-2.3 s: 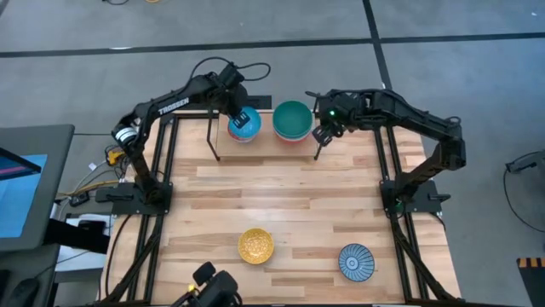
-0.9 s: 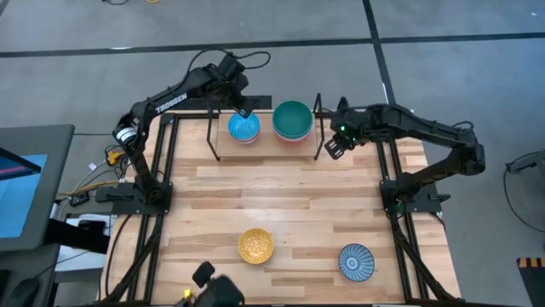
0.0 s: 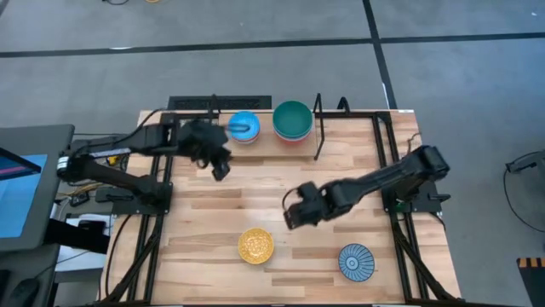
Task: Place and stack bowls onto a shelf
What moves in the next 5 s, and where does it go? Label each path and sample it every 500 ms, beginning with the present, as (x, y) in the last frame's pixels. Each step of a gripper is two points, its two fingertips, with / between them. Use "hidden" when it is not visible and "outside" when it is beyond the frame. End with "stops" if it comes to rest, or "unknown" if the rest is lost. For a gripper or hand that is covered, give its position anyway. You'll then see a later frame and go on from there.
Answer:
yellow patterned bowl: (255, 246) (255, 246) (258, 246) (256, 240) (255, 236) (260, 235) (260, 225) (261, 214) (258, 195) (254, 167) (256, 149)
robot's left gripper: (233, 153)/(235, 156) (229, 197)/(231, 201) (229, 213)/(231, 217) (243, 223)/(245, 227) (245, 219)/(247, 223) (251, 217)/(251, 220) (251, 212)/(252, 216) (255, 193)/(257, 196) (255, 185)/(255, 185) (253, 145)/(253, 145) (262, 134)/(262, 134)
robot's right gripper: (298, 216)/(305, 214) (267, 235)/(275, 232) (267, 243)/(271, 240) (268, 231)/(269, 231) (266, 225)/(268, 224) (272, 222)/(273, 221) (270, 212)/(271, 210) (267, 202)/(268, 201) (266, 193)/(268, 190) (268, 159)/(277, 148) (252, 142)/(254, 123)

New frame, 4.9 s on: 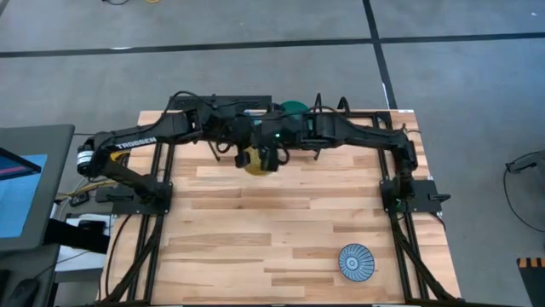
yellow patterned bowl: (258, 159) (248, 108) (246, 119) stops
dark blue striped bowl: (356, 262) (356, 262) (356, 262) (356, 262) (356, 262) (356, 262) (356, 262) (356, 262) (356, 262) (356, 262) (330, 238)
robot's left gripper: (263, 136)/(263, 136) (241, 96)/(242, 96) (243, 108)/(243, 108) (238, 109)/(242, 113) (237, 97)/(243, 104) (253, 133)/(256, 142) (254, 162)/(257, 172) (252, 173)/(254, 183) stops
robot's right gripper: (253, 144)/(256, 126) (274, 112)/(282, 96) (297, 102)/(307, 89) (315, 105)/(325, 92) (324, 149)/(335, 139) (334, 197)/(347, 190) (345, 219)/(359, 213) (341, 233)/(355, 227) (354, 252)/(366, 242) (361, 253)/(370, 247) (345, 233)/(346, 233)

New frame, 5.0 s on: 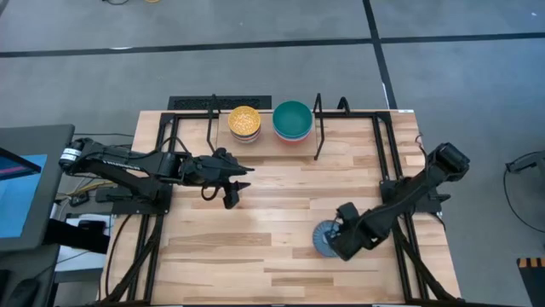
dark blue striped bowl: (330, 238) (303, 208) (294, 198) (287, 186) (276, 182) (269, 178) (266, 169) (258, 131) (246, 114) (245, 117) (243, 117)
robot's left gripper: (248, 174)/(251, 183) (262, 187)/(265, 196) (266, 188)/(269, 197) (269, 171)/(272, 180) (264, 163)/(268, 171) (264, 168)/(266, 173) (266, 155)/(266, 156) (257, 116)/(257, 116) (241, 104)/(241, 104) (237, 107)/(239, 109) (228, 96)/(236, 103)
robot's right gripper: (345, 233)/(346, 233) (317, 201)/(317, 200) (307, 191)/(308, 190) (301, 179)/(302, 179) (289, 169)/(290, 169) (284, 169)/(285, 168) (284, 164)/(292, 158) (277, 129)/(290, 112) (289, 114)/(302, 99) (302, 112)/(314, 99) (297, 120)/(305, 109)

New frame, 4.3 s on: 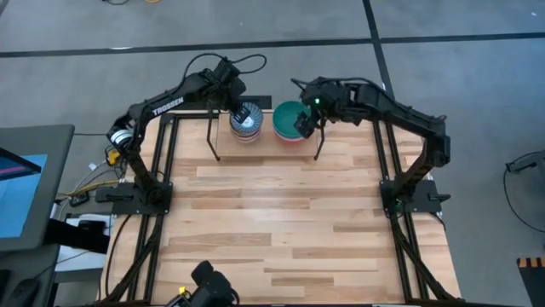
robot's left gripper: (242, 108)/(242, 109) (231, 99)/(237, 104) (229, 102)/(237, 109) (223, 100)/(232, 107) (237, 101)/(245, 108) (239, 77)/(245, 85) (243, 148)/(243, 149) (227, 167)/(227, 167) (219, 167)/(219, 167) (213, 167)/(213, 167) (217, 173)/(217, 173)
robot's right gripper: (299, 113)/(312, 99) (290, 123)/(298, 111) (312, 117)/(320, 106) (318, 132)/(327, 120) (318, 141)/(328, 128) (334, 135)/(338, 123) (339, 157)/(339, 157) (346, 179)/(346, 179) (342, 180)/(342, 180) (352, 176)/(352, 176) (344, 183)/(343, 183)

